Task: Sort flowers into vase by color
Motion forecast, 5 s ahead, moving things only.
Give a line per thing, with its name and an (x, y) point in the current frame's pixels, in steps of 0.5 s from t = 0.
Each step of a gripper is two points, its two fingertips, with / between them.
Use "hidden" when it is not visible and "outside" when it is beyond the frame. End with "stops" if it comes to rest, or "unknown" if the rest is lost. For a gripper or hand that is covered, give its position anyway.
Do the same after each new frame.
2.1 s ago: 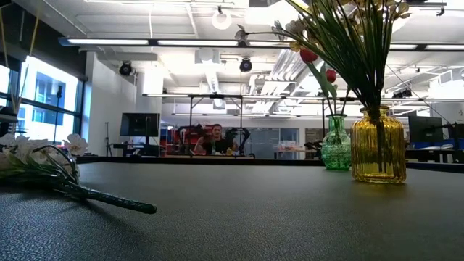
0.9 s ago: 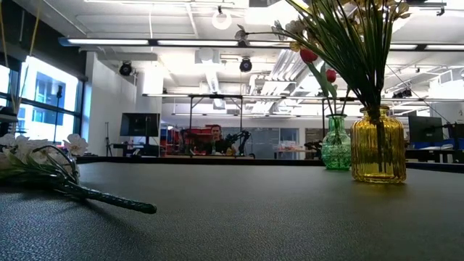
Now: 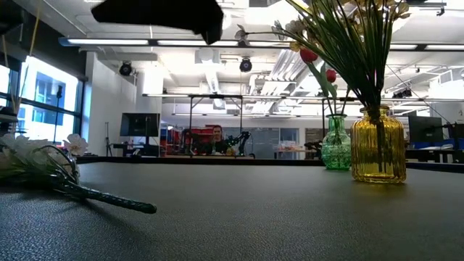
red tulip with green stem: hidden (105, 86) (131, 88) (157, 91) (175, 87) (165, 57) (154, 26) hidden hidden (163, 53) (177, 55)
right gripper: (92, 11)/(98, 19) (62, 38)/(97, 78) (72, 26)/(101, 55) (83, 13)/(105, 32) (92, 4)/(109, 13) outside outside outside outside outside outside

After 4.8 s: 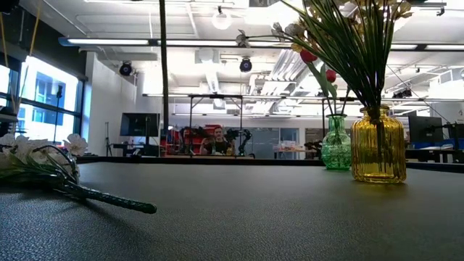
red tulip with green stem: (164, 62) (198, 46) (232, 30) (274, 19) (311, 22) (323, 36) (330, 48) (335, 50) (340, 57) (337, 61) (332, 71)
left gripper: outside outside outside (121, 26)/(126, 20) (115, 52)/(123, 46) (106, 88)/(119, 80) (104, 104)/(118, 94) stops

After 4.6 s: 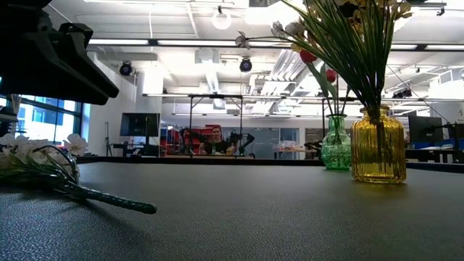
white flower bunch: (51, 174) (51, 174) (51, 174) (51, 174) (51, 174) (51, 174) (51, 174) (52, 174) (61, 174) (94, 172) (144, 170)
red tulip with green stem: (336, 62) (331, 74) (327, 86) (325, 91) stops
left gripper: (104, 104)/(118, 94) (105, 104)/(119, 94) (106, 104)/(120, 95) (104, 85)/(116, 77) (99, 53)/(109, 47) outside outside (1, 121)/(57, 117) (18, 186)/(72, 175) (77, 192)/(94, 185) (131, 190)/(147, 183)

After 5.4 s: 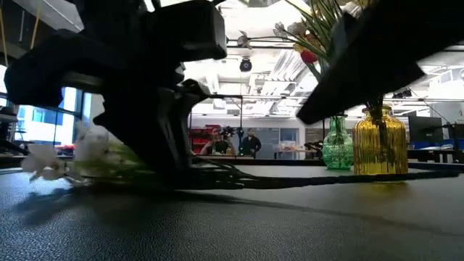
white flower bunch: (185, 168) (187, 171) (188, 174) (188, 174) (188, 174) (187, 174) (194, 133) hidden hidden hidden hidden
left gripper: (174, 188)/(190, 181) (122, 128)/(137, 117) (81, 80)/(94, 65) outside outside outside outside outside outside outside outside
right gripper: (298, 117)/(307, 123) (236, 117)/(257, 126) (187, 121)/(217, 132) (192, 137)/(220, 145) (198, 153)/(224, 158) (192, 188)/(209, 184) (202, 144)/(214, 145) outside outside outside outside

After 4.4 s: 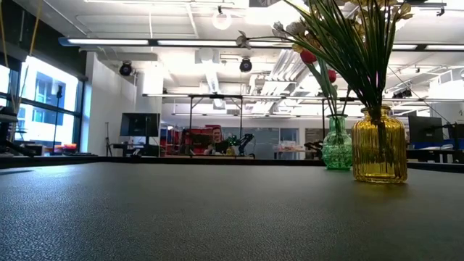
white flower bunch: hidden hidden hidden (181, 4) hidden hidden hidden hidden hidden (382, 47) (379, 41)

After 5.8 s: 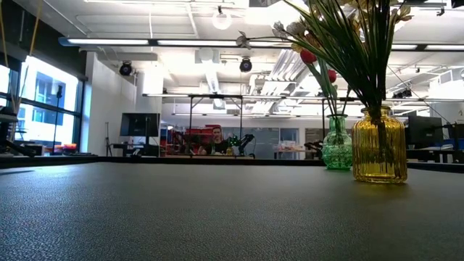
white flower bunch: (377, 36) (377, 51) (384, 62) (382, 65) (386, 65) (388, 65) (388, 65) (388, 65) (386, 65) (377, 62) (370, 63)
yellow glass vase: (379, 146) (379, 146) (394, 146) (400, 145) (404, 146) (405, 146) (405, 146) (405, 146) (403, 146) (397, 145) (388, 146)
right gripper: outside (377, 13)/(381, 17) (381, 55)/(386, 58) (395, 69)/(393, 63) (409, 83)/(411, 82) outside outside outside (413, 132)/(419, 134) (386, 135)/(392, 136) (378, 135)/(382, 136)

